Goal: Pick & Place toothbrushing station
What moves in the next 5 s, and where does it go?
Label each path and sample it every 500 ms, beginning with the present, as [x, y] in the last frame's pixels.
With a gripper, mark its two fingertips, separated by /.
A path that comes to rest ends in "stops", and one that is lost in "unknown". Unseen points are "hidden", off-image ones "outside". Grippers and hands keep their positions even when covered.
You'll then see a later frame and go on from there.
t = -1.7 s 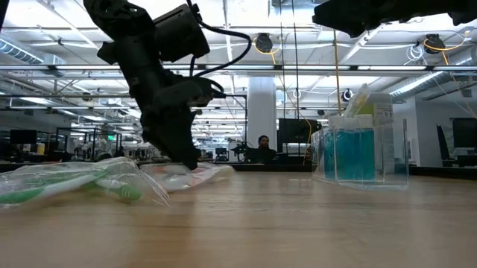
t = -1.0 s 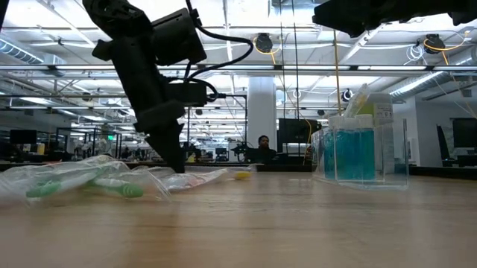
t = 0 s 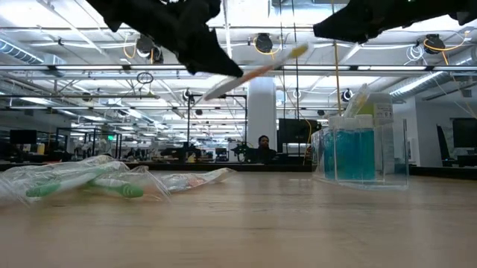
wrapped orange toothbrush: [256, 72] [260, 55] [265, 37] [268, 34] [270, 39] [269, 41] [269, 41] [270, 42] [276, 44] [302, 58] [315, 77]
robot's left gripper: [243, 73]/[243, 73] [259, 37]/[259, 37] [261, 27]/[261, 27] [259, 37]/[259, 37] [258, 43]/[258, 43] [258, 43]/[258, 43] [258, 43]/[258, 43] [257, 45]/[259, 41] [246, 19]/[249, 0] [238, 54]/[242, 41] [240, 62]/[244, 50]
robot's right gripper: [314, 28]/[316, 33] [320, 54]/[324, 57] [313, 36]/[315, 44] outside/[301, 15] outside/[299, 10] [300, 2]/[299, 9] [299, 5]/[299, 8] [299, 5]/[299, 8] [302, 11]/[302, 14] [318, 16]/[319, 18] [334, 37]/[335, 39]

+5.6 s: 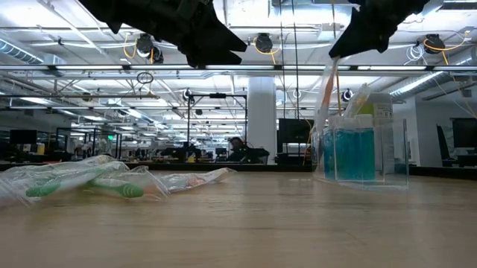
wrapped orange toothbrush: [326, 99] [325, 115] [325, 128] [326, 127] [334, 126] stops
wrapped orange toothbrush: [89, 167] [89, 167] [89, 167] [89, 167] [89, 167] [89, 167] [89, 167] [89, 167] [85, 168] [97, 168] [104, 167]
wrapped green toothbrush: [72, 180] [72, 180] [72, 180] [72, 180] [72, 180] [72, 180] [72, 180] [72, 180] [72, 180] [58, 182] [58, 181]
robot's left gripper: [242, 60]/[246, 48] [241, 61]/[246, 48] [241, 62]/[246, 49] [241, 61]/[246, 49] [241, 61]/[246, 49] [236, 73]/[241, 58] [162, 134]/[171, 126] [91, 148]/[117, 145] [70, 172]/[103, 175] [104, 177]/[132, 178] [129, 176]/[138, 176]
robot's right gripper: [331, 55]/[332, 57] [326, 74]/[327, 75] [321, 87]/[323, 88] [322, 86]/[324, 87] [323, 69]/[330, 72] [322, 35]/[329, 40] [319, 13]/[323, 21] [315, 0]/[318, 9] [314, 0]/[318, 9] [315, 2]/[318, 11] [315, 5]/[319, 13]

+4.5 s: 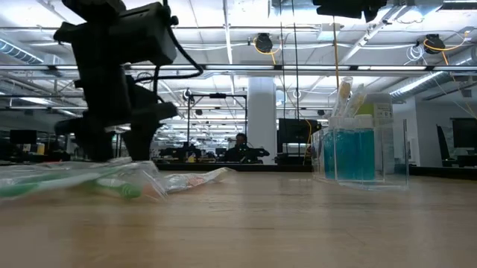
wrapped orange toothbrush: [97, 168] [104, 167] [145, 152] [180, 159] [191, 175] [191, 175] [193, 168] [205, 131] [240, 72] [262, 38] [264, 39]
robot's left gripper: [104, 177]/[132, 178] [129, 176]/[138, 176] [193, 141]/[195, 141] [208, 135]/[215, 133] [160, 159]/[168, 159] [155, 178]/[162, 180] [155, 184]/[158, 186] [174, 154]/[175, 154] [235, 88]/[235, 88] [252, 56]/[252, 55] [255, 62]/[255, 61]
robot's right gripper: [315, 2]/[318, 11] [315, 5]/[319, 13] [315, 4]/[318, 13] [315, 4]/[319, 13] [315, 7]/[319, 15] [316, 8]/[319, 16] [316, 8]/[319, 16] [316, 9]/[319, 17] [321, 26]/[325, 31] [308, 32]/[312, 38] [289, 12]/[295, 24]

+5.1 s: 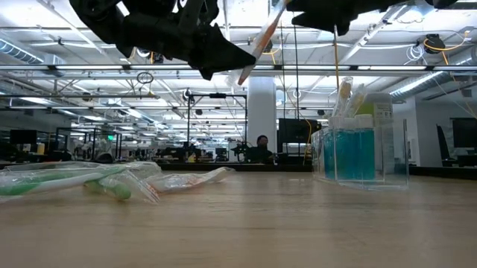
wrapped orange toothbrush: [264, 39] [265, 40] [265, 41] [265, 41] [264, 41] [267, 41] [291, 41] [330, 60] [331, 93] [329, 117] [332, 122]
robot's left gripper: [255, 62]/[255, 61] [254, 63]/[254, 62] [254, 63]/[254, 62] [254, 63]/[254, 62] [254, 65]/[254, 63] [254, 63]/[255, 58] [250, 54]/[252, 36] [247, 63]/[250, 48] stops
robot's right gripper: [289, 6]/[293, 19] outside/[288, 8] outside/[283, 8] outside/[283, 4] outside/[283, 2] outside/[283, 1] outside [334, 22]/[334, 24] [327, 57]/[328, 58] [327, 75]/[328, 76] [329, 80]/[330, 82]

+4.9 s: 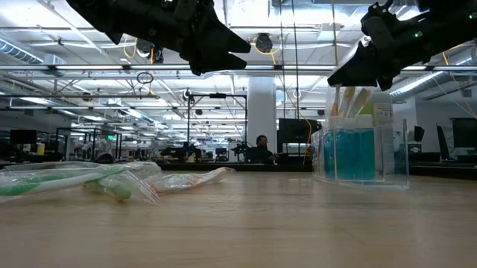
wrapped orange toothbrush: [183, 181] [183, 181] [183, 181] [183, 181] [183, 181] [182, 181] [173, 180] [158, 178] [145, 178] stops
wrapped green toothbrush: [60, 181] [60, 181] [60, 181] [60, 181] [60, 181] [60, 181] [56, 181] [50, 182] [45, 182] [54, 181] [49, 181]
wrapped green toothbrush: [106, 185] [106, 185] [106, 185] [106, 185] [106, 185] [106, 185] [101, 185] [93, 185] [86, 185] stops
robot's left gripper: [246, 64]/[250, 49] [246, 65]/[250, 49] [244, 70]/[248, 54] [187, 127]/[188, 111] [167, 180]/[183, 171] [164, 193]/[184, 193] [142, 165]/[140, 178] [143, 152]/[154, 167] [157, 170]/[170, 171] [110, 175]/[120, 185] [112, 141]/[116, 156]
robot's right gripper: [329, 80]/[330, 82] [326, 65]/[328, 70] [326, 27]/[328, 39] outside outside/[330, 0] outside/[329, 5] outside/[329, 5] outside/[329, 5] outside/[328, 9] stops

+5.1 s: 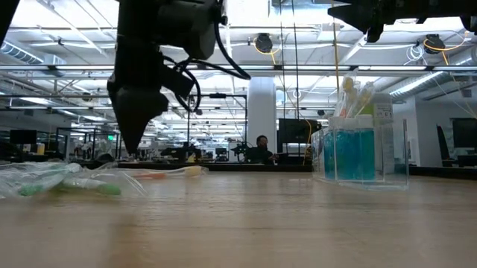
wrapped orange toothbrush: [147, 175] [147, 175] [147, 175] [149, 176] [181, 147] [227, 73] [268, 18] [284, 39] stops
robot's left gripper: [119, 135]/[123, 149] [115, 164]/[116, 175] [108, 179]/[108, 189] [119, 187]/[119, 188] [157, 155]/[157, 155] [221, 68]/[221, 68] [267, 33]/[267, 32] [277, 59]/[277, 59] stops
robot's right gripper: outside/[328, 10] outside/[328, 13] outside/[328, 14] outside/[328, 14] [329, 2]/[328, 16] [329, 1]/[328, 15] outside/[327, 6] outside/[313, 3] outside/[308, 2] outside/[302, 2] outside/[300, 1]

